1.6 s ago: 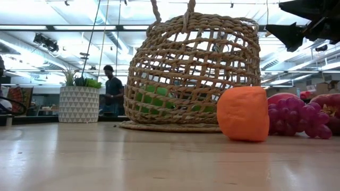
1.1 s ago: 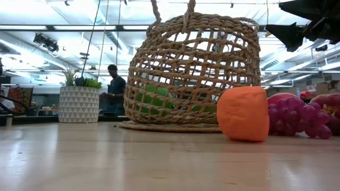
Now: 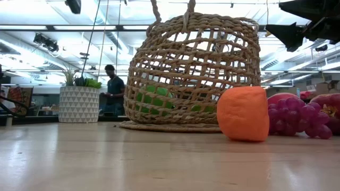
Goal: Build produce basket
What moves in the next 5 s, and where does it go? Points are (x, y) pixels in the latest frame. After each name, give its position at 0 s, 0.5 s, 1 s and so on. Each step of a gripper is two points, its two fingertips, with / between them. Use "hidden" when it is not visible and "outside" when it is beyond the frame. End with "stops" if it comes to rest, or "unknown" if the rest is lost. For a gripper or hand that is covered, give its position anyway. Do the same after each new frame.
robot's left gripper: outside outside outside outside (76, 22)/(73, 18) (73, 53)/(71, 50) (75, 50)/(72, 47) stops
robot's right gripper: (279, 7)/(265, 27) (279, 7)/(265, 27) (279, 7)/(265, 27) (279, 7)/(265, 27) (279, 7)/(265, 27) (279, 7)/(265, 27) (279, 7)/(265, 27) (277, 0)/(265, 28) (277, 0)/(265, 31) outside/(273, 3) outside/(292, 12)

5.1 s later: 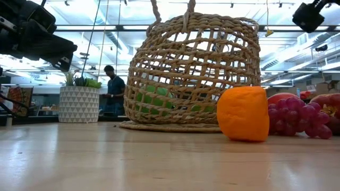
red-yellow pomegranate: (330, 115) (330, 115) (330, 115) (331, 114) (331, 114) (332, 112) (332, 107) hidden hidden hidden hidden
robot's right gripper: outside/(297, 18) outside/(315, 69) outside/(317, 91) outside/(314, 97) outside/(319, 111) outside/(324, 115) outside/(325, 110) outside/(311, 73) outside outside outside

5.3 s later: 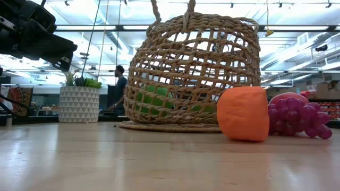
robot's right gripper: outside outside outside outside outside outside outside outside outside outside/(203, 11) (198, 31)/(208, 48)

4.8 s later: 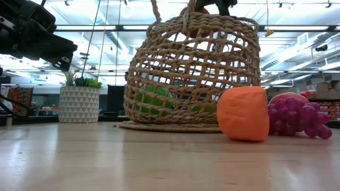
red-yellow pomegranate: (195, 22) (200, 55) (194, 72) (193, 80) (198, 96) (200, 100) stops
robot's right gripper: (195, 11)/(205, 34) (199, 54)/(207, 61) (197, 76)/(200, 73) (202, 80)/(198, 79) (204, 79)/(198, 78) (201, 33)/(199, 41) outside outside outside (227, 7)/(238, 21) (236, 42)/(250, 49)

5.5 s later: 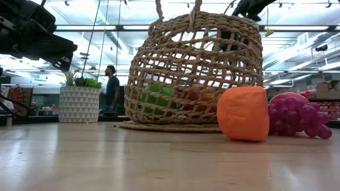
robot's right gripper: (231, 70)/(243, 76) (240, 82)/(252, 87) (251, 99)/(258, 102) (253, 112)/(258, 113) (250, 116)/(256, 116) (249, 116)/(253, 116) (249, 113)/(253, 113) (230, 93)/(235, 93) (210, 57)/(215, 59) (196, 22)/(201, 30) outside

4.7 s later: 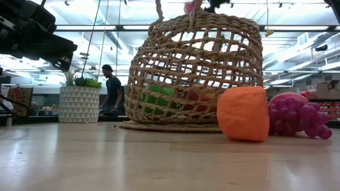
pink dragon fruit: (194, 8) hidden hidden hidden hidden hidden hidden hidden (208, 12) (208, 51) (210, 77)
robot's right gripper: outside/(192, 12) outside outside outside outside outside outside outside (203, 4)/(203, 26) (200, 42)/(195, 51) (205, 72)/(197, 73)

